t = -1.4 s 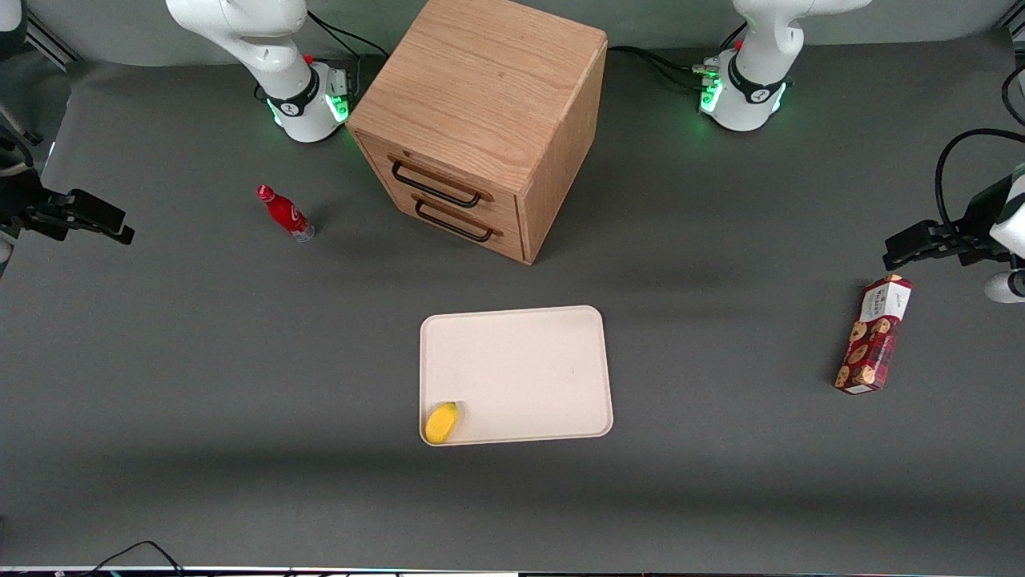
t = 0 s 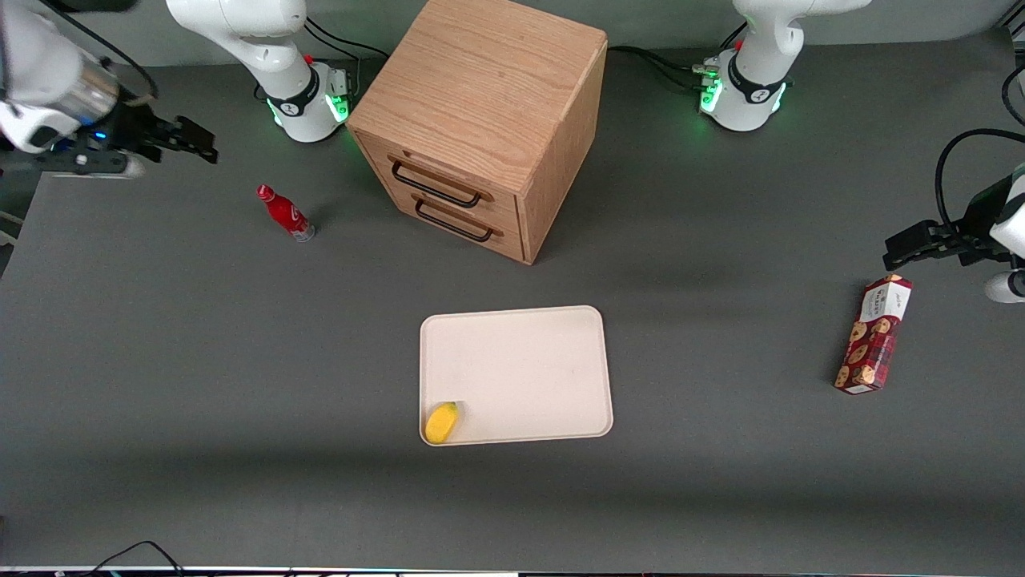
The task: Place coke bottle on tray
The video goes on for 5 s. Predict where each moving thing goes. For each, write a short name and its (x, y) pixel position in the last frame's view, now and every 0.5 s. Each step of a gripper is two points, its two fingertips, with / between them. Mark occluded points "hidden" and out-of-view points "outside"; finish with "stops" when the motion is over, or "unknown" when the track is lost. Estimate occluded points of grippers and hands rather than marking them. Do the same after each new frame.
red coke bottle: (287, 215) (287, 215) (287, 215) (288, 215) (263, 214) (283, 229) (374, 278) (436, 331) (442, 339) stops
gripper: (167, 160)/(217, 161) (239, 193)/(279, 196) (249, 199)/(280, 201) (262, 201)/(276, 201) (235, 199)/(251, 199) (215, 196)/(236, 194) (353, 270)/(370, 274) (420, 319)/(435, 324) (406, 326)/(439, 337) (263, 255)/(328, 262) (108, 193)/(174, 195)

